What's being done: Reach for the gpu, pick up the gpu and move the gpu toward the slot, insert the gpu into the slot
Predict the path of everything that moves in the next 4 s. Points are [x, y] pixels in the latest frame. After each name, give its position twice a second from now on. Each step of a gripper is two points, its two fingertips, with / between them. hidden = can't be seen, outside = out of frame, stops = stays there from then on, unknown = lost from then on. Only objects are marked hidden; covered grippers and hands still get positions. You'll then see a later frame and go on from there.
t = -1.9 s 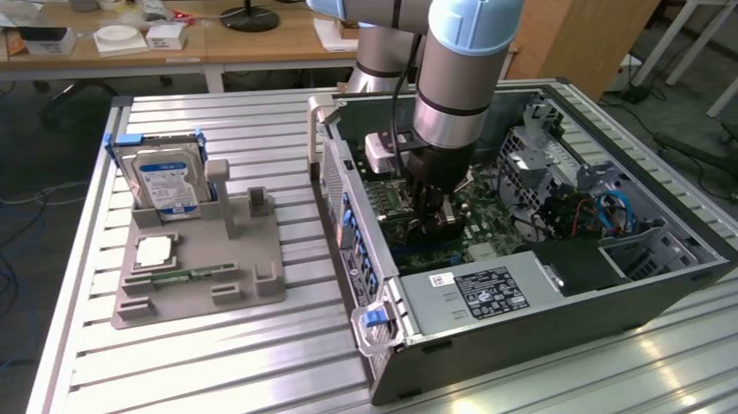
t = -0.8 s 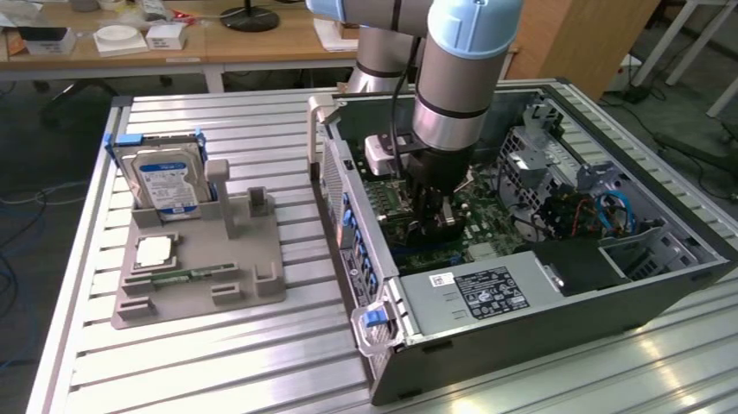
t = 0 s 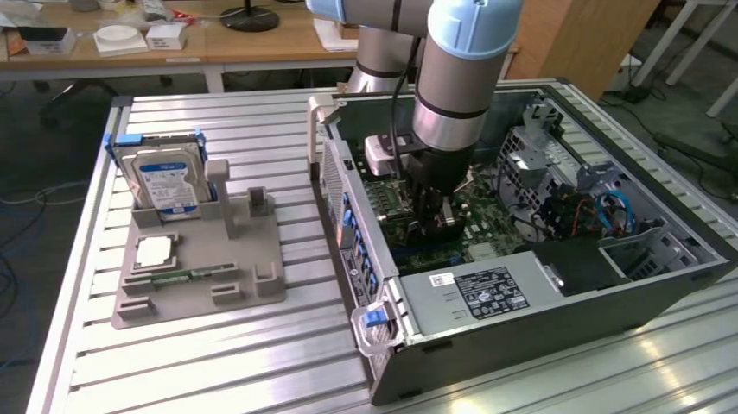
gripper: [418, 229]/[422, 238] [417, 230]/[421, 239] [417, 232]/[421, 240] [417, 232]/[421, 240] [417, 232]/[421, 240] [416, 231]/[421, 241] [416, 227]/[423, 242] [418, 219]/[425, 235] [420, 212]/[427, 227]

